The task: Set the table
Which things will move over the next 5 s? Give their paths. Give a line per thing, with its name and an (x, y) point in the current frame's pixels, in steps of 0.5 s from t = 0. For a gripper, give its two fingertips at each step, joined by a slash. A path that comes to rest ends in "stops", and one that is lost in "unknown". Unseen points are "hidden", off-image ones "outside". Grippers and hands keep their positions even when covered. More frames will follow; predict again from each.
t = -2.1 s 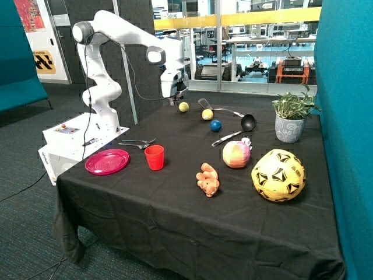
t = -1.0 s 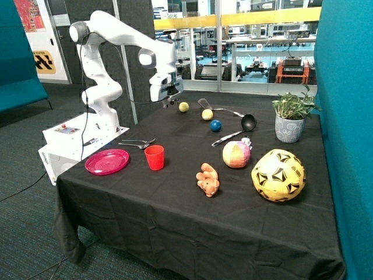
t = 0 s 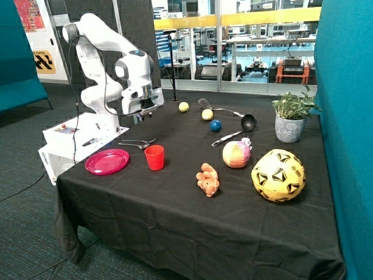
gripper: (143, 120)/(149, 118) (132, 129)/(139, 127) (123, 138)/(130, 135) (119, 144)/(126, 142) (118, 150)/(125, 147) (117, 154)/(125, 151) (118, 155)/(125, 152) (122, 155)/(129, 151) (125, 154)/(132, 151) stops

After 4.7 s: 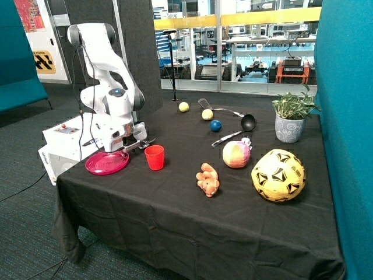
pink plastic plate: (107, 162) (108, 162) (109, 162) (109, 162) (110, 160) (112, 156) (117, 150) (125, 144) (130, 139) (133, 134) (137, 128)
gripper: (126, 156)/(132, 152) (125, 156)/(131, 153) (126, 155)/(128, 154) (126, 154)/(127, 154) (125, 149)/(126, 149) (127, 144)/(127, 143) (131, 137)/(131, 137) (138, 131)/(138, 131) (143, 127)/(143, 126) (143, 121)/(144, 121) (146, 114)/(146, 114)

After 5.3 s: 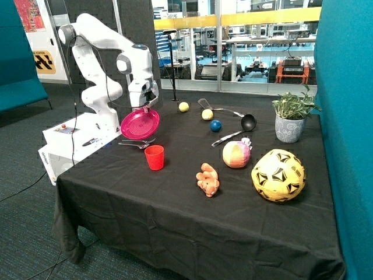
pink plastic plate: (140, 124) (145, 122) (150, 119) (152, 118) (152, 118) (151, 120) (152, 120) (155, 120) (155, 123) (155, 126) (154, 127)
gripper: (147, 113)/(148, 112) (151, 110)/(151, 110) (153, 108)/(153, 108) (153, 107)/(153, 107) (152, 108)/(152, 107) (149, 110)/(149, 110) (148, 111)/(148, 111) (150, 110)/(150, 110) (151, 113)/(151, 113) (151, 117)/(150, 117) (150, 117)/(150, 117)

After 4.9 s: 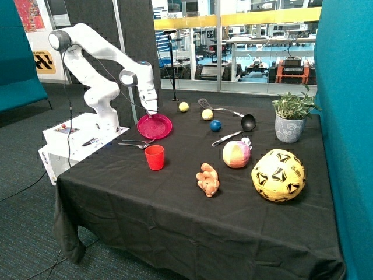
gripper: (150, 117)/(150, 117) (150, 117)/(150, 117) (151, 117)/(150, 116) (150, 117)/(150, 117) (150, 118)/(149, 117) (151, 119)/(148, 116) (151, 118)/(147, 113) (152, 116)/(149, 112) (154, 117)/(153, 112) (156, 117)/(155, 113) (157, 118)/(158, 114)

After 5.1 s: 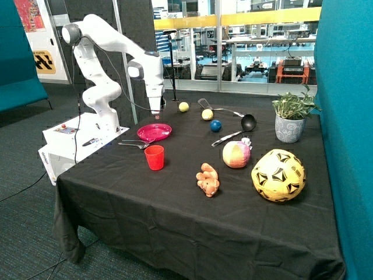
gripper: (158, 118)/(158, 114) (161, 121)/(162, 118) (160, 124)/(162, 120) (158, 126)/(161, 122) (154, 127)/(157, 123) (150, 132)/(155, 128) (150, 137)/(155, 133) (152, 142)/(157, 137) (155, 145)/(160, 140) (156, 149)/(161, 144) (158, 151)/(161, 148)

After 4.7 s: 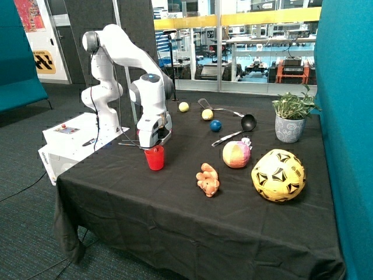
red plastic cup: (154, 157) (154, 157) (154, 157) (157, 155) (159, 153) (162, 148) (164, 140) (166, 134) (169, 129) (171, 127) (174, 126)
gripper: (156, 150)/(161, 146) (159, 151)/(161, 149) (159, 151)/(160, 149) (160, 150)/(160, 150) (161, 147)/(161, 147) (164, 141)/(164, 141) (166, 133)/(166, 133) (168, 128)/(168, 128) (170, 123)/(170, 123) (172, 121)/(172, 121) (174, 120)/(174, 120)

